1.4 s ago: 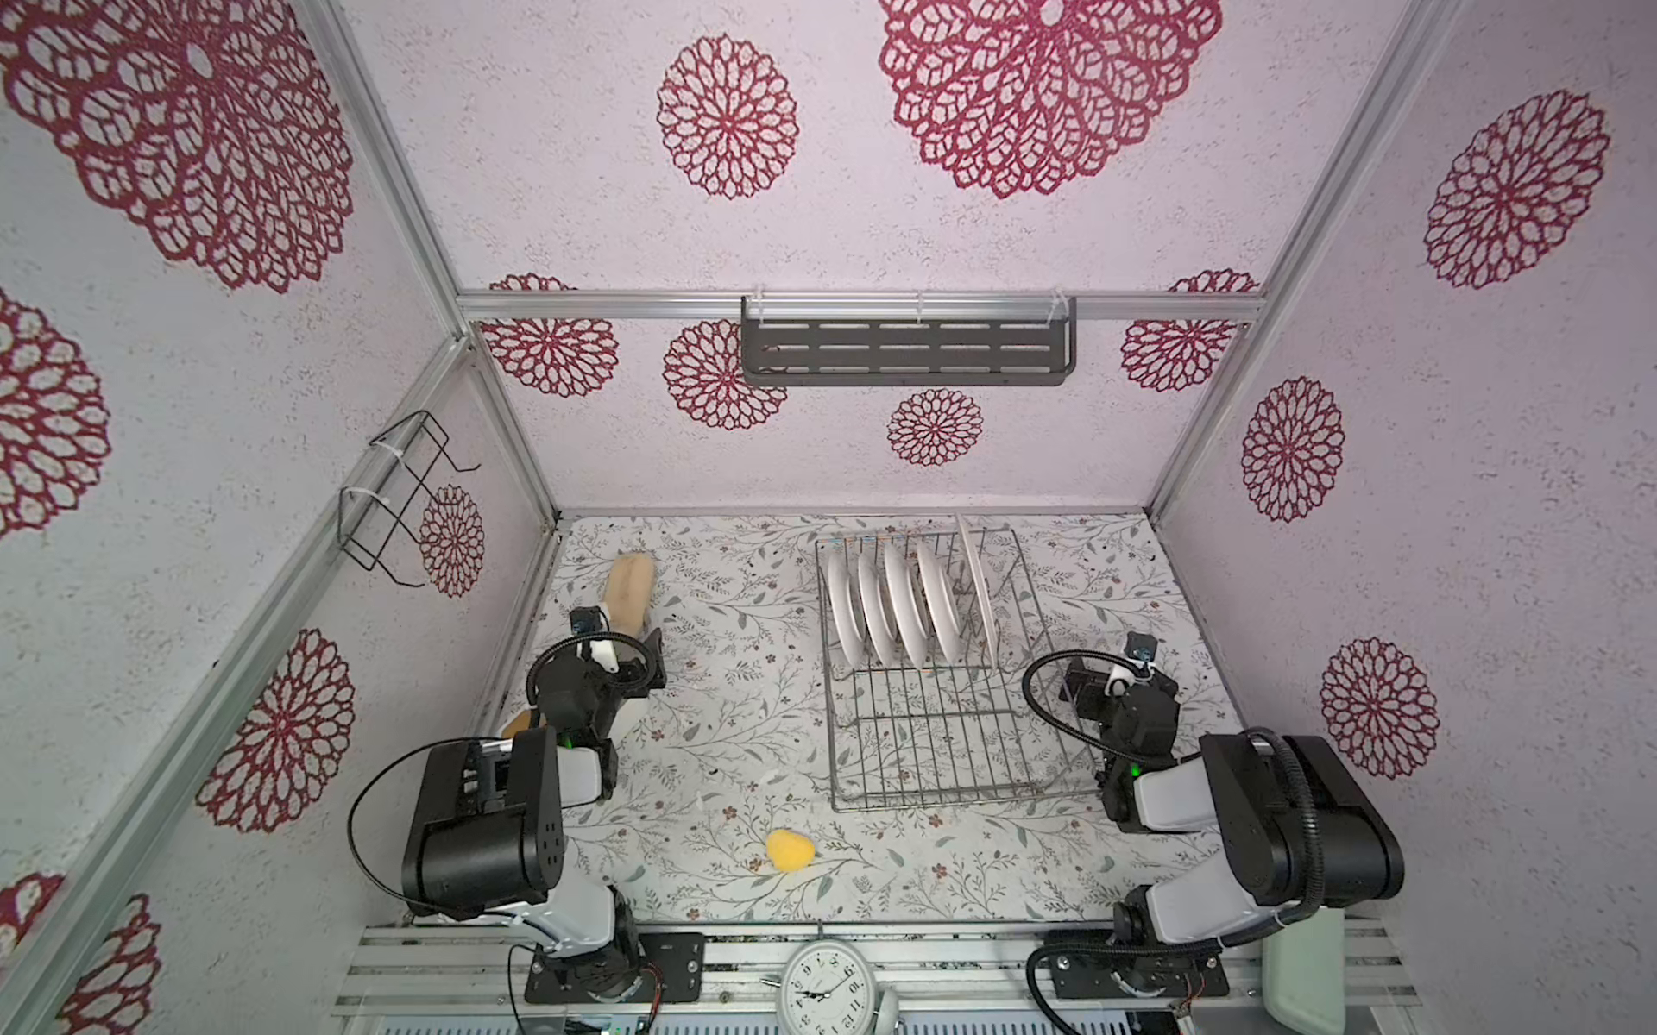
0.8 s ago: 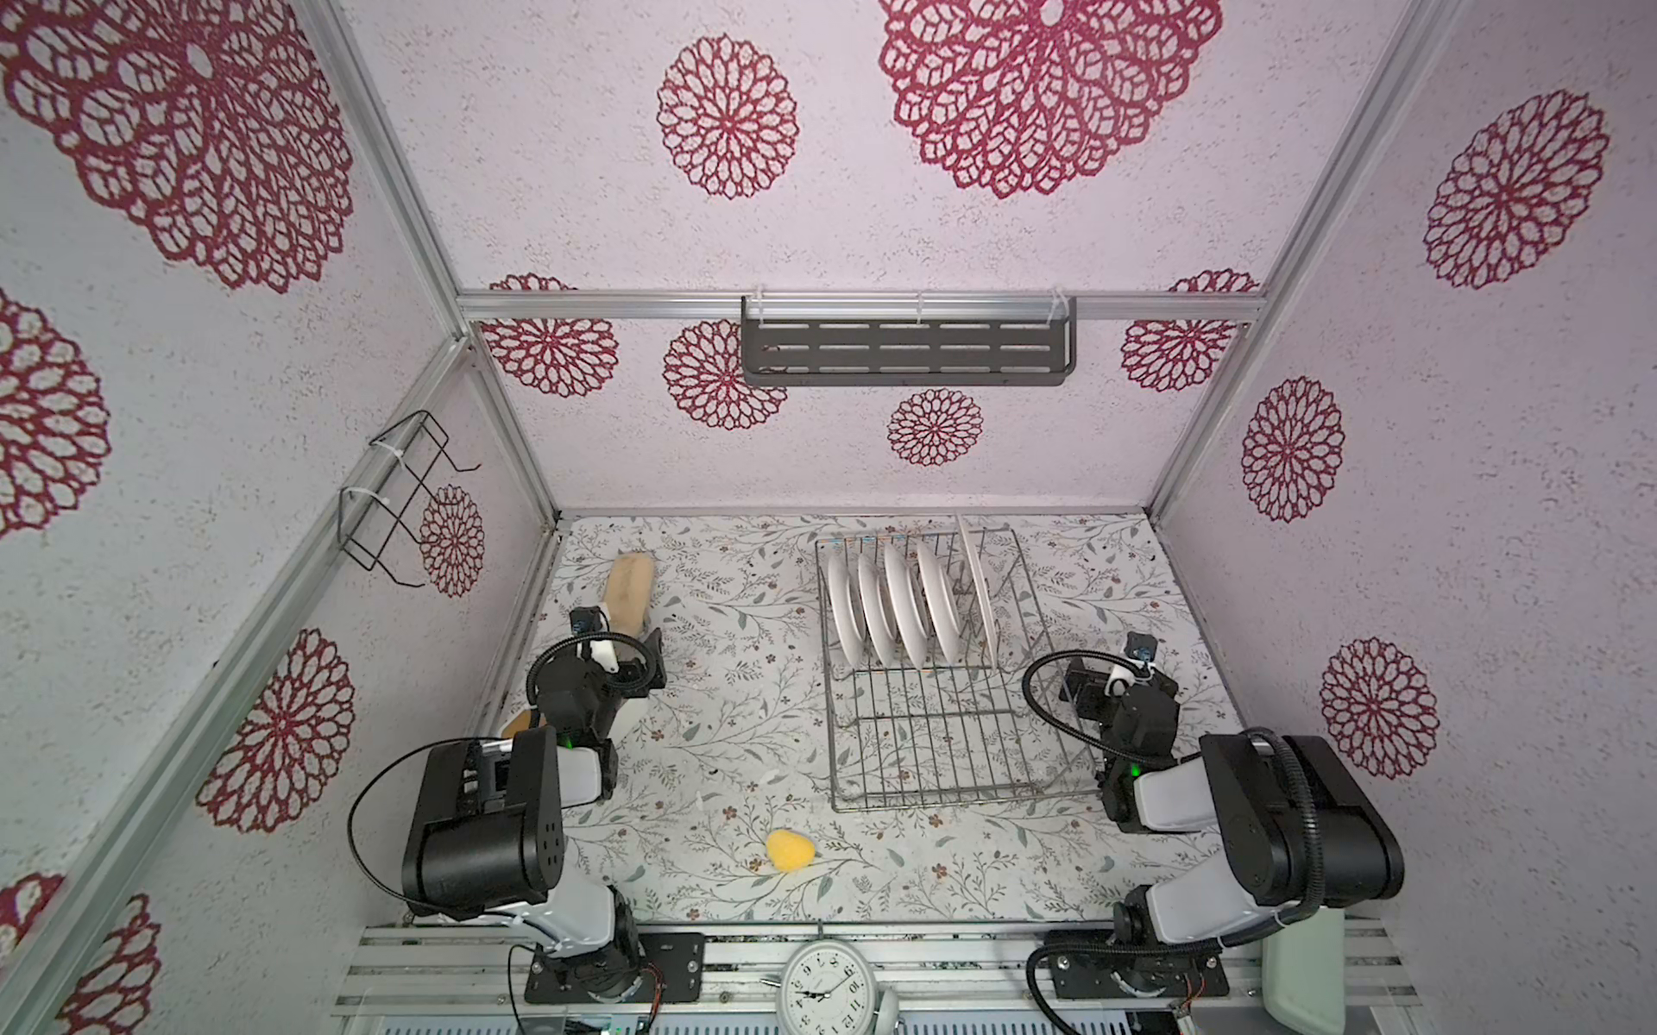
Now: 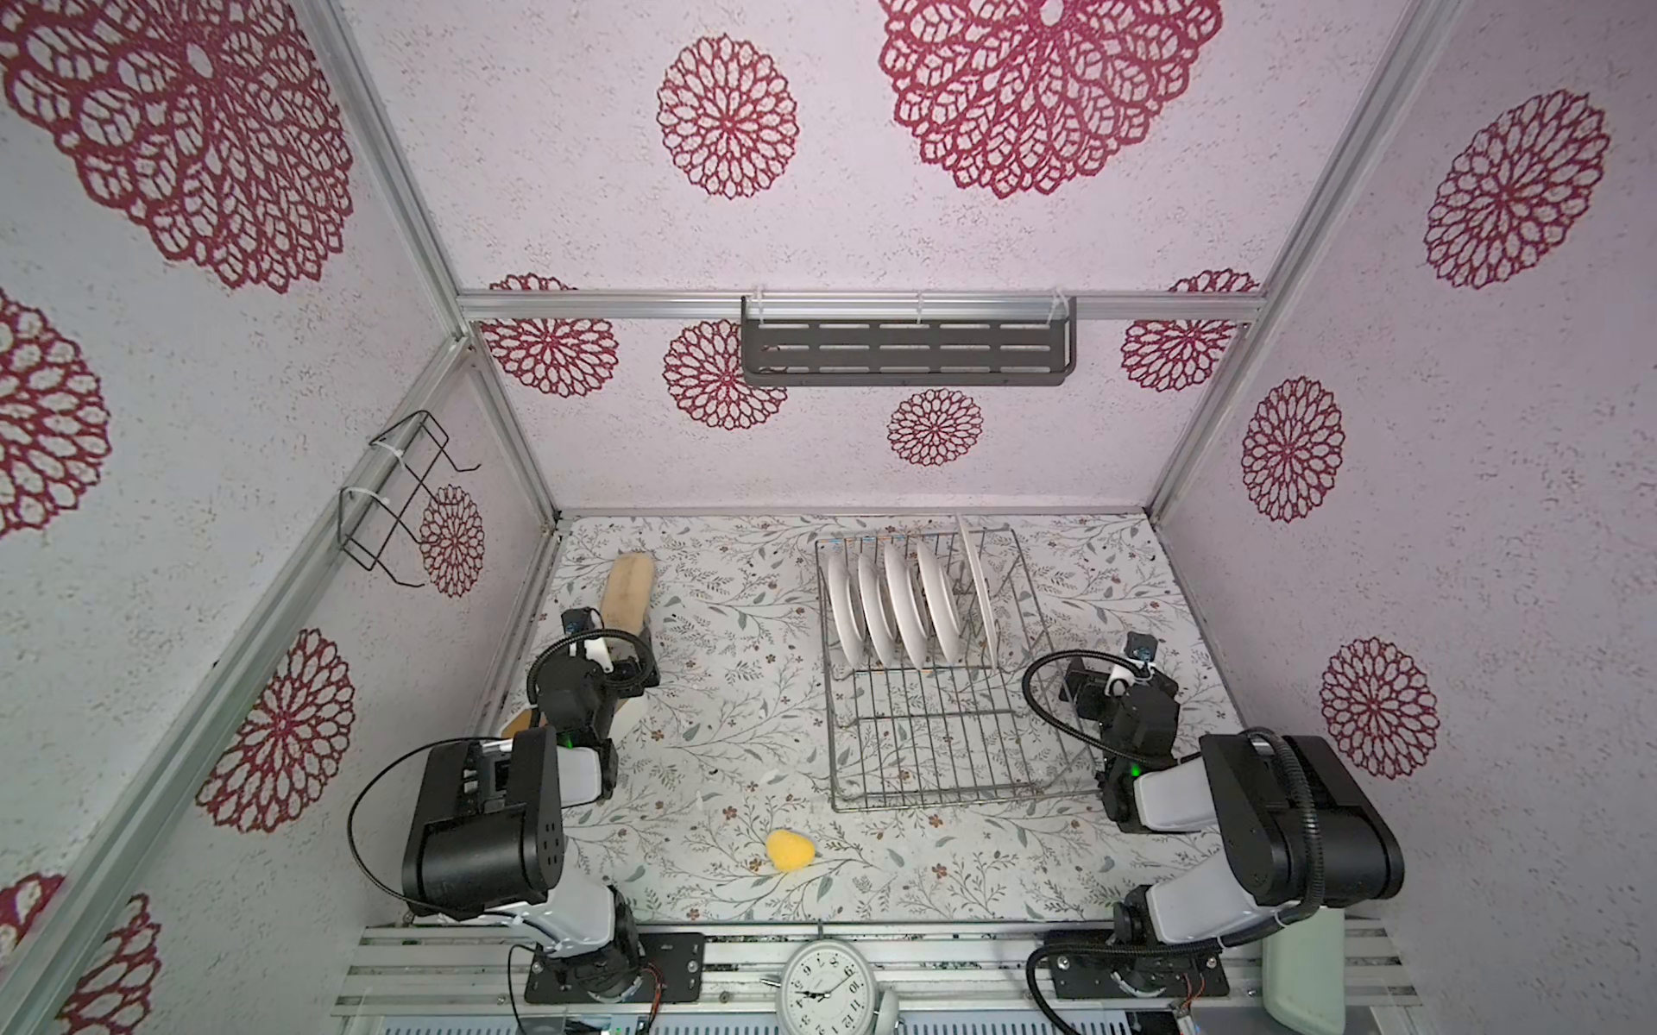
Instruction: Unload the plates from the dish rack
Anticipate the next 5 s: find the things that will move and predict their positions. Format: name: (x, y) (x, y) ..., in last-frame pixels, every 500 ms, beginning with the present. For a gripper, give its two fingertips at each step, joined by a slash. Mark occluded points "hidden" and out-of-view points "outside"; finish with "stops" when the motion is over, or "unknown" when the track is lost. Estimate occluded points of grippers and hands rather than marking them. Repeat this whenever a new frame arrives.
robot's left gripper: (586, 639)/(648, 632) (585, 639)/(647, 631) (582, 633)/(645, 625) (573, 617)/(642, 604) (635, 627)/(699, 610) (689, 652)/(749, 637) (706, 658)/(766, 644) stops
robot's right gripper: (1076, 654)/(1143, 665) (1075, 654)/(1142, 666) (1078, 654)/(1146, 664) (1101, 625)/(1174, 639) (1086, 577)/(1166, 593) (971, 584)/(1050, 581) (956, 607)/(1014, 598) (971, 596)/(1005, 592) (978, 596)/(996, 593) stops

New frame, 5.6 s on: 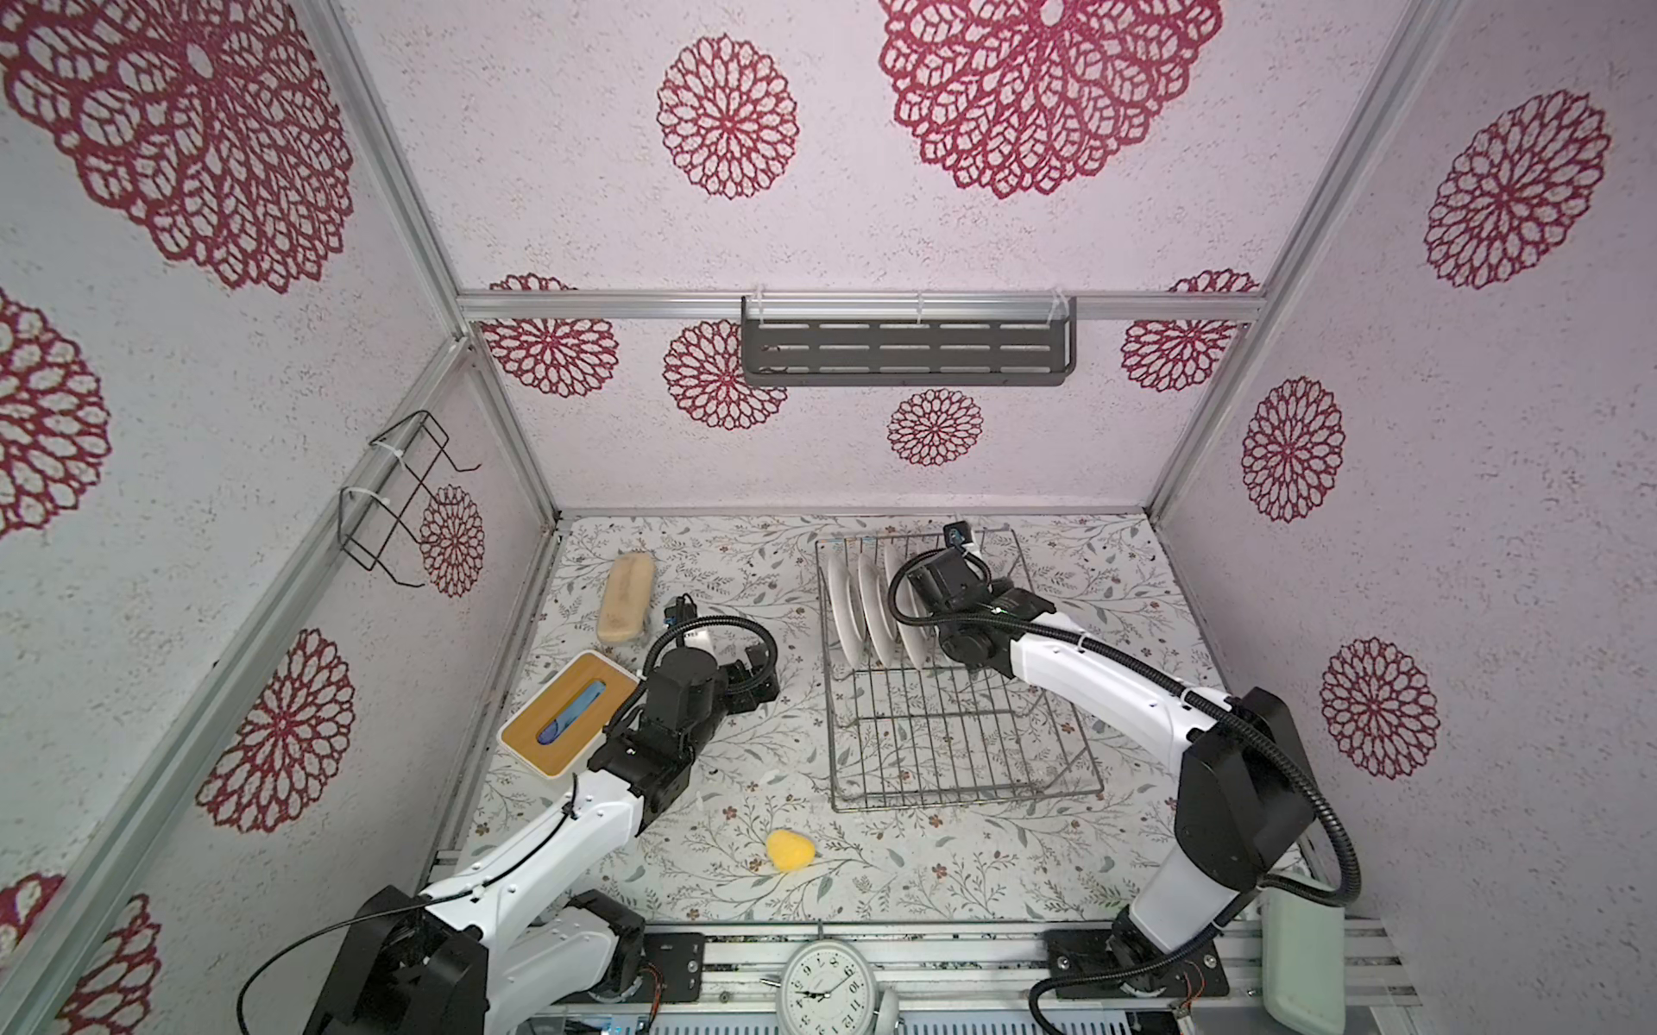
white plate with grid pattern: (979, 593) (979, 591) (979, 572) (992, 539) (996, 536) (965, 549) (922, 565) (916, 558) (914, 559) (905, 557) (847, 545)
robot's left gripper: (713, 659)/(772, 646) (710, 660)/(771, 647) (711, 662)/(770, 649) (707, 657)/(766, 639) (731, 630)/(784, 606) (755, 610)/(800, 583) (793, 596)/(826, 575) (817, 582)/(834, 569) (826, 576)/(833, 569) (826, 565)/(828, 564) (772, 559)/(773, 557)
robot's right gripper: (983, 595)/(990, 594) (983, 593)/(990, 592) (988, 572)/(994, 570) (1010, 550)/(1018, 549) (1026, 562)/(1033, 562) (1008, 577)/(1013, 579) (965, 594)/(968, 596) (970, 582)/(971, 585) (966, 588)/(966, 591) (969, 580)/(969, 595) (995, 573)/(994, 598)

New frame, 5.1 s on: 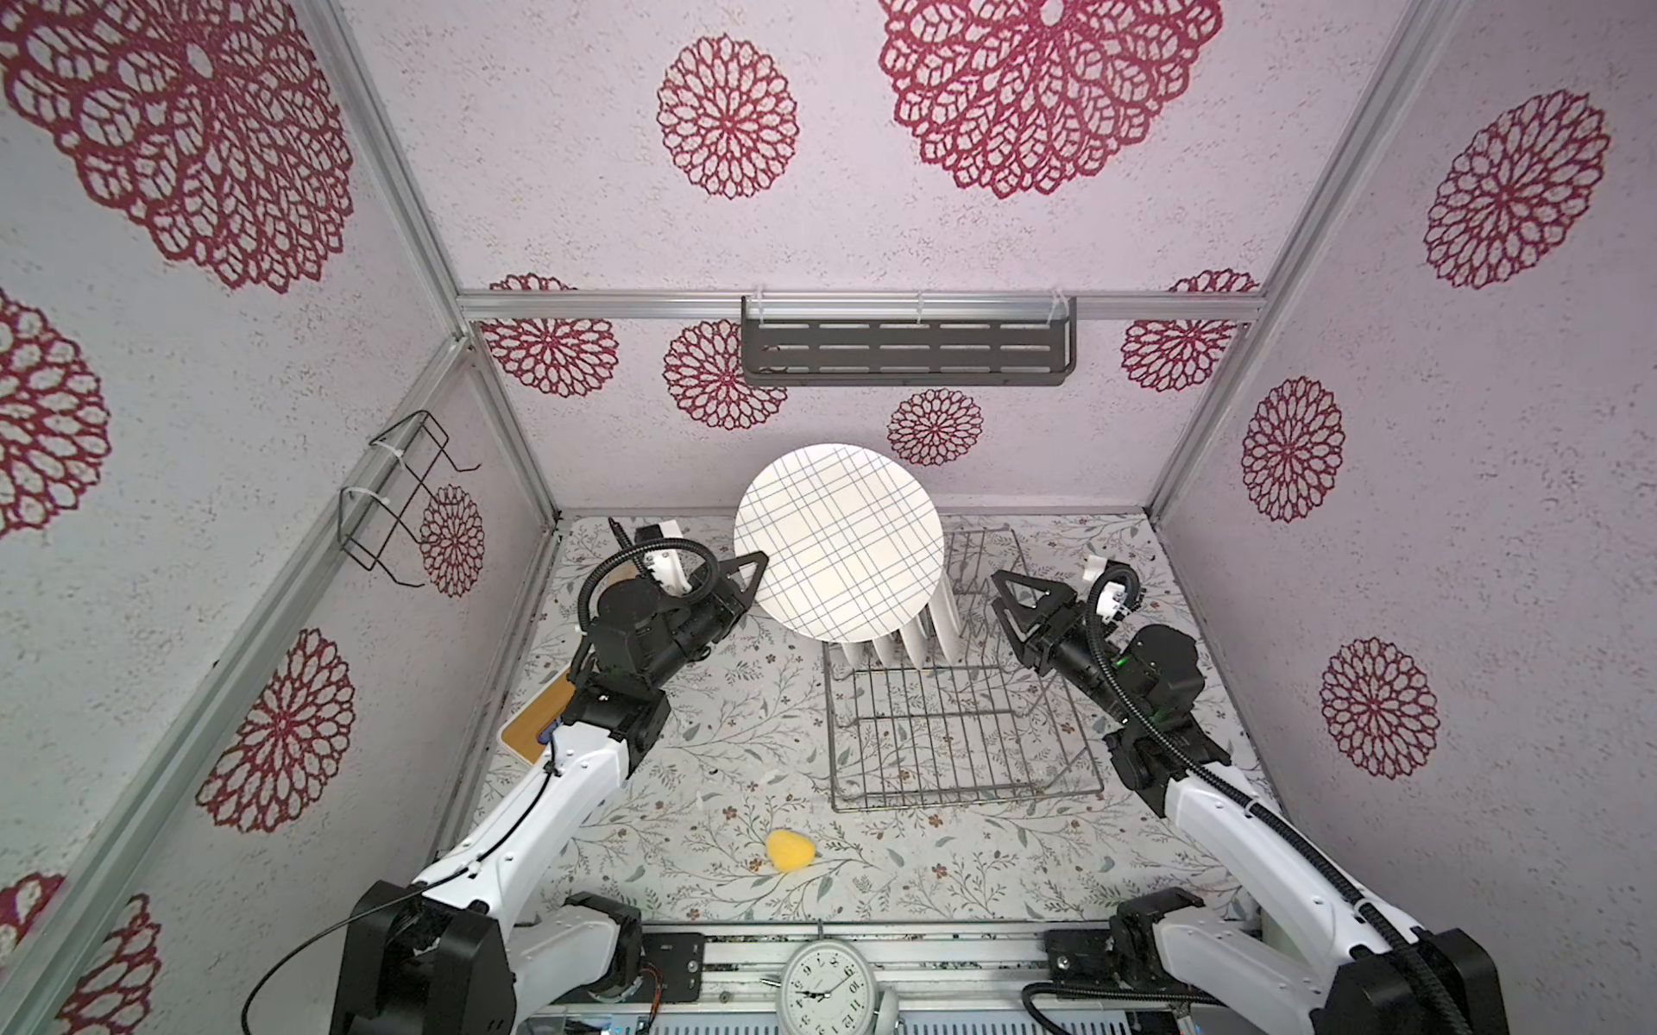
white plate with grid pattern: (839, 543) (753, 551) (701, 574) (699, 597) (711, 601) (721, 595) (732, 595) (737, 595) (741, 596) stops
robot's left gripper: (763, 558)/(764, 556) (683, 570)/(685, 568) (636, 601)/(637, 598) (648, 617)/(649, 614) (659, 621)/(660, 618) (672, 612)/(673, 609) (682, 611)/(683, 608) (684, 611)/(685, 608) (683, 619)/(692, 597) (682, 624)/(696, 589) (683, 644)/(702, 604)
robot's right gripper: (996, 574)/(995, 600) (998, 585)/(1002, 612) (997, 593)/(1008, 622) (993, 593)/(1013, 619) (946, 594)/(986, 616) (924, 611)/(971, 628) (922, 618)/(972, 635) (928, 621)/(981, 637) (933, 619)/(987, 636) stops

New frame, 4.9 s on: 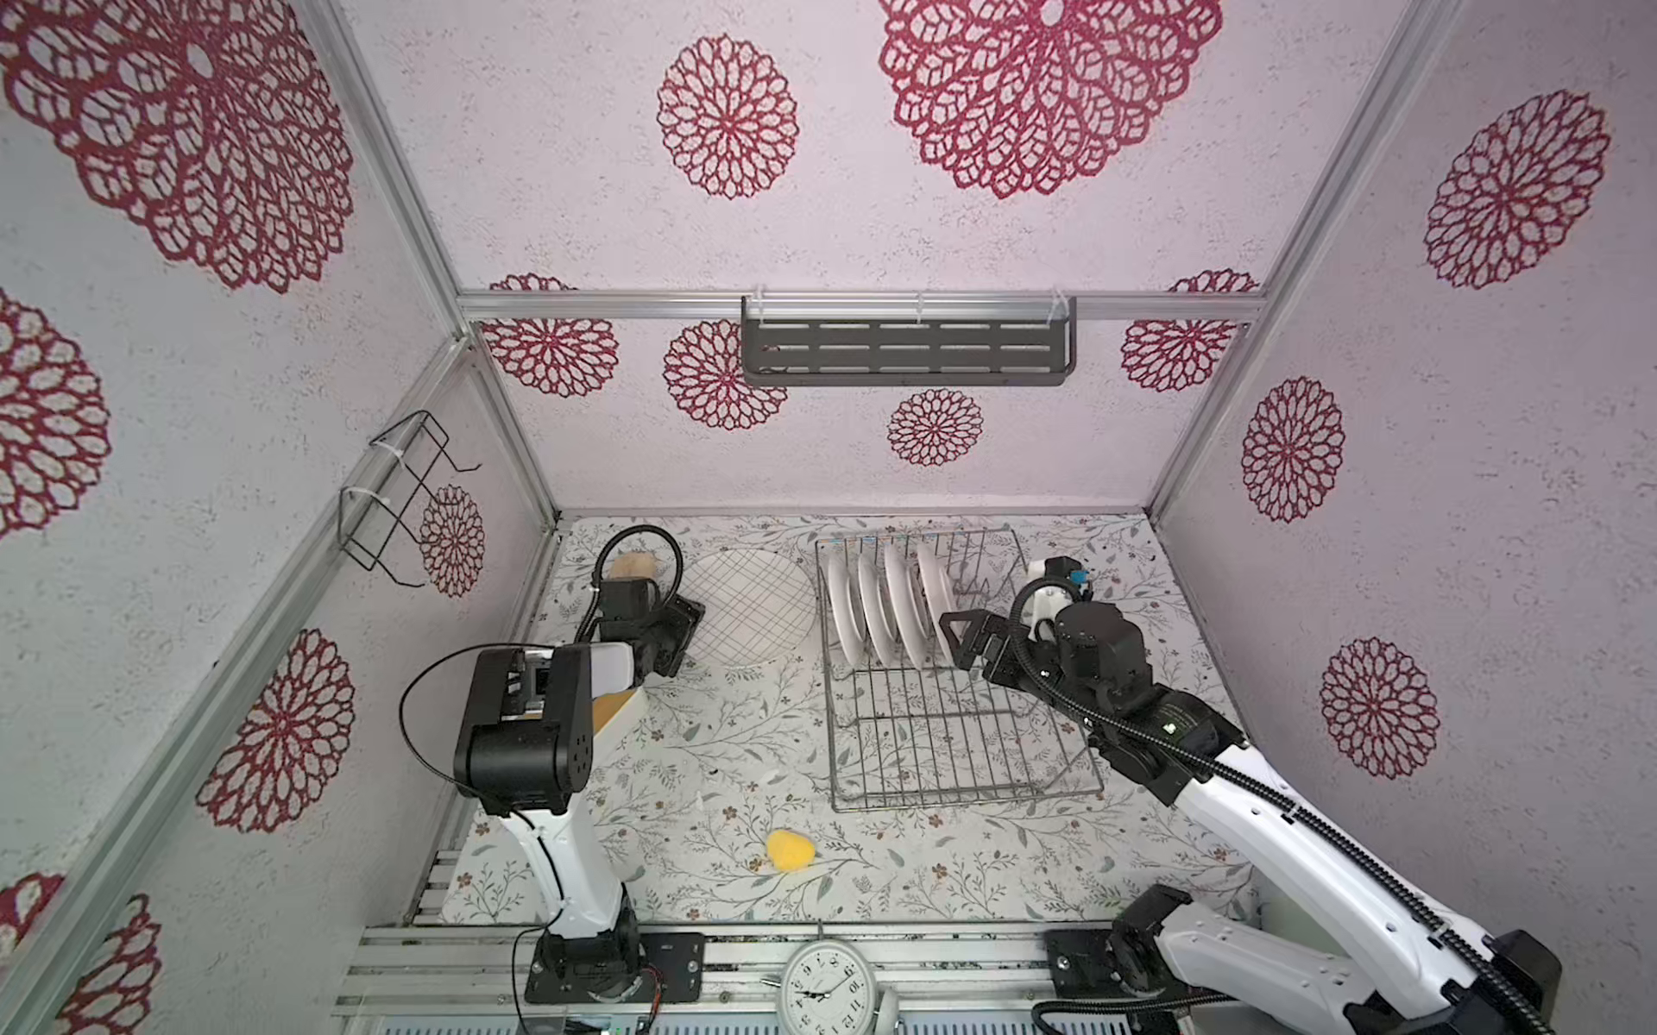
robot's left gripper: (684, 644)/(703, 605) (678, 646)/(702, 602) (667, 657)/(696, 612) (654, 627)/(690, 584) (676, 633)/(716, 593) (674, 663)/(714, 622) stops
robot's right gripper: (941, 620)/(995, 637) (945, 630)/(1002, 646) (956, 641)/(1018, 654) (950, 633)/(1019, 638) (899, 624)/(970, 614) (869, 604)/(935, 593) (885, 603)/(928, 595) (891, 609)/(923, 602) (899, 609)/(924, 603) stops

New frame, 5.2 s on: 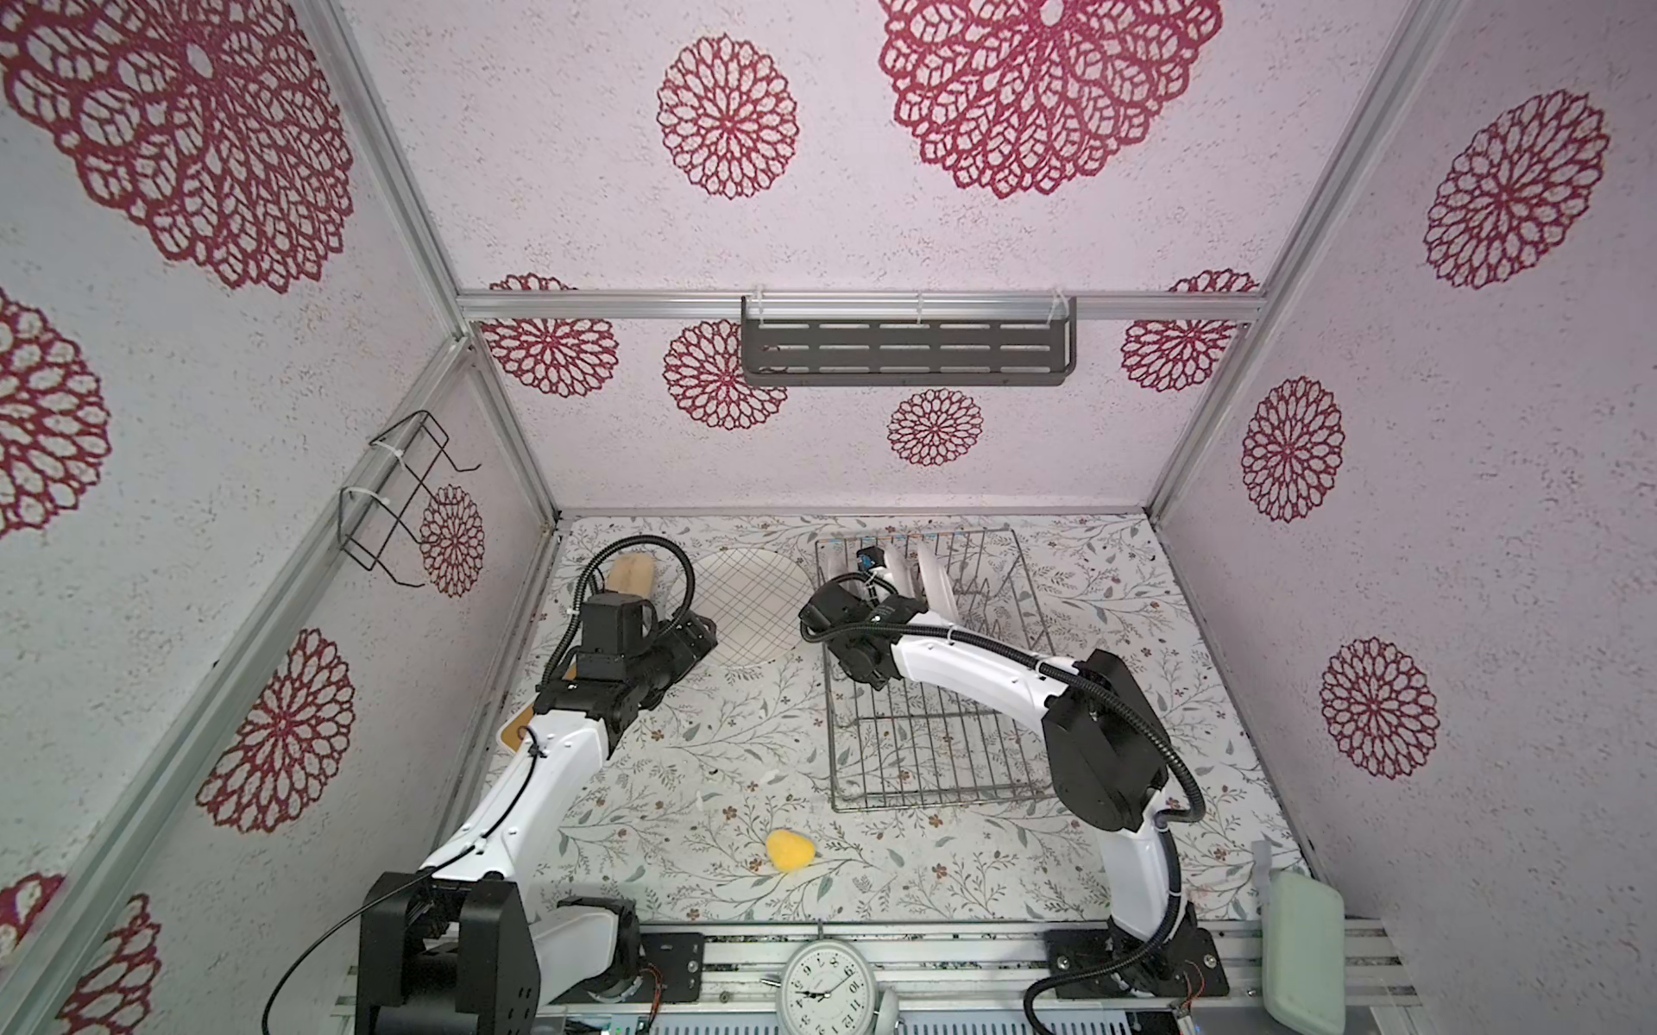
white plate with green and red rim: (904, 603) (904, 603) (904, 603) (904, 603) (904, 603) (904, 603) (900, 600) (898, 595) (897, 586) (894, 572) (890, 555)
robot's right gripper: (908, 613)/(924, 609) (910, 616)/(922, 613) (915, 613)/(925, 611) (918, 609)/(924, 608) (918, 609)/(924, 607) (918, 608)/(923, 607) (916, 604)/(921, 603) (915, 599)/(921, 597) (915, 591)/(921, 590) (914, 580)/(920, 578) (904, 569)/(910, 568)

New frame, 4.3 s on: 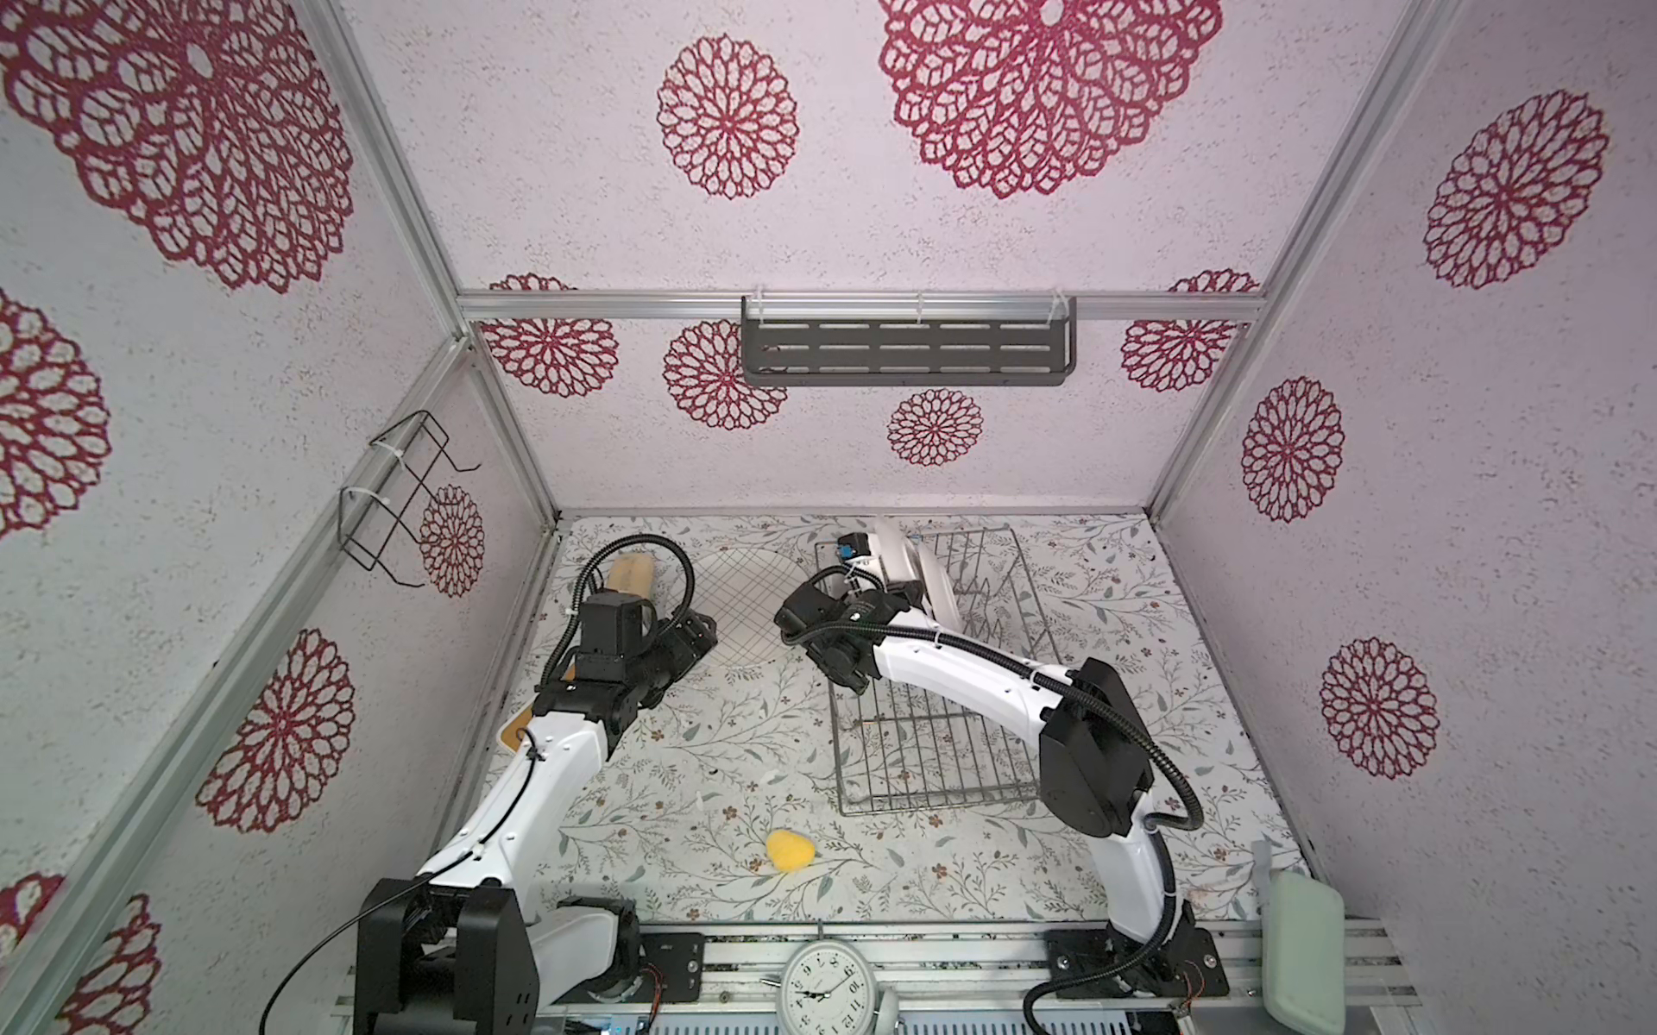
white plate with green and red rim: (896, 580) (892, 562) (887, 544) (883, 525) (894, 530) (880, 543) (878, 536) (870, 536) (863, 538) (842, 566) (752, 659)
robot's left gripper: (674, 664)/(714, 623) (675, 663)/(715, 622) (674, 655)/(714, 614) (680, 645)/(718, 603) (704, 625)/(739, 584) (750, 608)/(779, 573) (780, 593)/(801, 566) (791, 587)/(809, 565) (807, 570)/(808, 568) (794, 582)/(796, 579) (703, 680)/(705, 676)
robot's right gripper: (914, 586)/(920, 585) (909, 573)/(914, 571) (901, 557)/(908, 556) (913, 546)/(922, 546) (937, 557)/(944, 558) (910, 579)/(915, 581) (905, 570)/(909, 573) (897, 569)/(901, 572) (888, 574)/(891, 577) (899, 560)/(917, 587) (956, 584)/(994, 607)

